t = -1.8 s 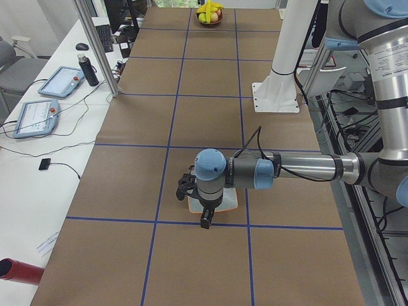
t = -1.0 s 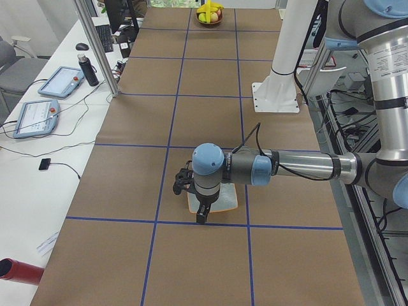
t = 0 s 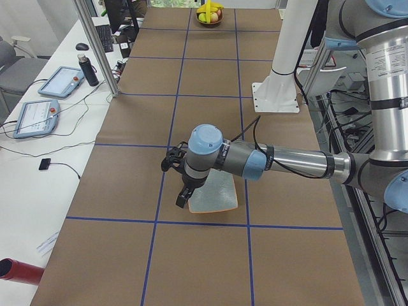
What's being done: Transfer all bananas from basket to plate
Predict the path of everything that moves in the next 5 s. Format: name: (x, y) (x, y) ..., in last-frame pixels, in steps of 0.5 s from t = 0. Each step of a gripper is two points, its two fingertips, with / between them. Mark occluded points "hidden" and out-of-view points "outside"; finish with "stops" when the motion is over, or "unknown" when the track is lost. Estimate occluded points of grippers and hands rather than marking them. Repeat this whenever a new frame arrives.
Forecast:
yellow banana: (208, 10) (208, 10) (208, 10) (208, 10) (208, 10) (207, 10) (203, 10) (193, 8) (182, 11) (168, 24) (171, 36)
robot's left gripper: (182, 205)/(194, 186) (183, 212)/(194, 192) (183, 212)/(193, 192) (184, 213)/(194, 193) (185, 214)/(195, 193) (186, 214)/(195, 194) (186, 214)/(195, 194) (185, 214)/(195, 193) (176, 205)/(188, 186) (154, 181)/(166, 162) (156, 140)/(164, 122)
robot's right gripper: (197, 3)/outside (199, 6)/(193, 0) (209, 9)/(200, 5) (215, 9)/(205, 7) (216, 9)/(206, 7) (215, 10)/(207, 8) (210, 8)/(206, 6) (204, 2)/(200, 0) (189, 7)/(185, 5) (176, 22)/(173, 19) (174, 38)/(172, 36)

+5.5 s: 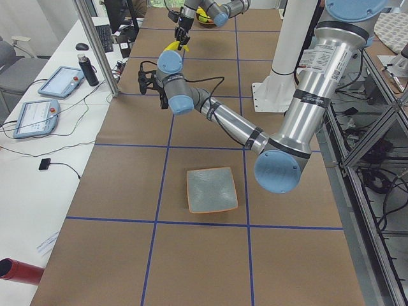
yellow banana: (174, 47) (181, 60) (186, 65) (188, 66) (190, 65) (190, 67) (190, 68) (189, 82) (193, 110) (203, 142) (208, 166)
robot's left gripper: (163, 106)/(161, 87) (176, 89)/(169, 73) (183, 79)/(174, 64) (187, 79)/(178, 64) (190, 78)/(182, 65) (189, 76)/(185, 68) (189, 76)/(185, 70) (185, 88)/(182, 82) (191, 118)/(189, 111) (209, 155)/(208, 146) (212, 177)/(212, 168)
robot's right gripper: (179, 50)/(176, 47) (185, 61)/(182, 58) (192, 66)/(188, 62) (195, 68)/(192, 64) (195, 68)/(192, 64) (196, 68)/(192, 63) (198, 68)/(191, 58) (189, 62)/(183, 53) (178, 50)/(173, 42) (172, 39)/(167, 31) (172, 33)/(166, 25)

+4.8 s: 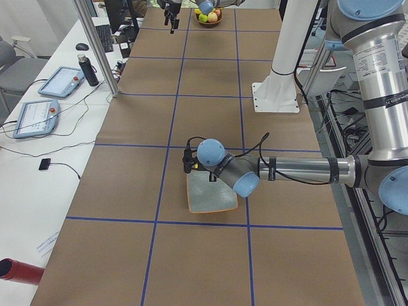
yellow banana: (208, 161) (209, 172) (209, 182) (210, 187) stops
robot's left gripper: (213, 171)/(213, 162) (209, 180)/(209, 171) (207, 182)/(208, 168) (202, 180)/(203, 163) (193, 178)/(195, 157) (190, 177)/(194, 156) (187, 175)/(191, 155) (186, 173)/(191, 153) (185, 172)/(190, 151) stops
robot's right gripper: (172, 34)/(166, 26) (172, 33)/(166, 25) (172, 33)/(166, 25) (172, 30)/(167, 23) (176, 20)/(173, 13) (187, 10)/(183, 4) (193, 8)/(189, 2) (191, 11)/(189, 4) (194, 15)/(193, 7) (198, 16)/(197, 9) (196, 15)/(196, 11)

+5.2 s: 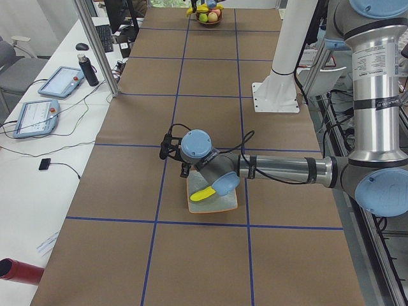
yellow banana: (198, 10) (186, 9) (178, 14) (178, 33) (178, 52) (183, 58) (189, 62) (195, 66) (196, 80) (197, 96) (197, 112)
robot's left gripper: (184, 170)/(190, 150) (185, 170)/(190, 150) (179, 161)/(185, 141) (170, 140)/(179, 121) (171, 113)/(177, 95) (182, 89)/(185, 72) (196, 81)/(202, 64) (205, 79)/(211, 62) (208, 74)/(211, 67) (208, 79)/(210, 72) (208, 110)/(210, 103)
robot's right gripper: (195, 14)/(194, 10) (186, 9)/(185, 5) (172, 15)/(172, 12) (167, 35)/(168, 33) (172, 50)/(174, 49) (177, 59)/(179, 59) (185, 63)/(187, 64) (190, 63)/(192, 64) (190, 62)/(192, 64) (185, 55)/(188, 58) (178, 54)/(181, 53)

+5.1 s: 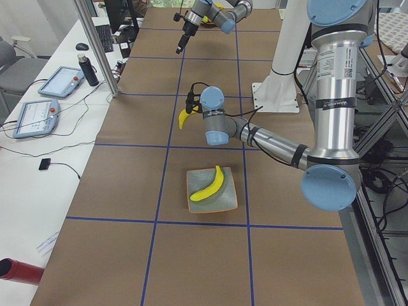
yellow banana: (197, 114) (210, 151) (216, 175) (216, 189) (214, 193) stops
robot's left gripper: (209, 115)/(210, 108) (222, 151)/(222, 144) (233, 179)/(233, 172) (227, 192)/(227, 185) (220, 200)/(222, 183) (213, 186)/(216, 166) (191, 164)/(196, 144) (185, 157)/(191, 138) (184, 155)/(190, 136) (182, 152)/(188, 134) (182, 152)/(188, 133)
robot's right gripper: (177, 53)/(180, 52) (173, 43)/(175, 38) (174, 34)/(174, 28) (174, 33)/(174, 28) (174, 33)/(175, 27) (174, 31)/(175, 26) (181, 24)/(180, 17) (194, 11)/(191, 5) (204, 6)/outside (209, 8)/(208, 1) (209, 9)/(209, 3)

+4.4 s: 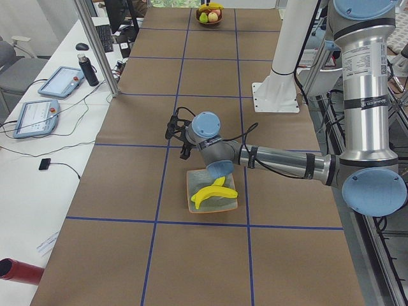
yellow banana: (210, 6) (210, 6) (209, 6) (204, 6) (190, 10) (176, 14) (166, 21) (170, 37) (176, 47) (183, 52) (187, 56)
robot's left gripper: (182, 153)/(189, 134) (182, 152)/(188, 133) (182, 152)/(188, 133) (181, 151)/(188, 132) (178, 142)/(184, 123) (179, 112)/(183, 94) (186, 87)/(188, 69) (194, 72)/(196, 54) (200, 67)/(201, 49) (203, 66)/(205, 49) (204, 66)/(206, 49)
robot's right gripper: (209, 7)/(207, 0) (209, 9)/(209, 2) (208, 8)/(208, 5) (203, 6)/(203, 3) outside (168, 4)/(170, 1) (163, 20)/(166, 19) (165, 35)/(168, 35) (174, 44)/(177, 45) (182, 48)/(185, 50) (187, 53)/(189, 55)

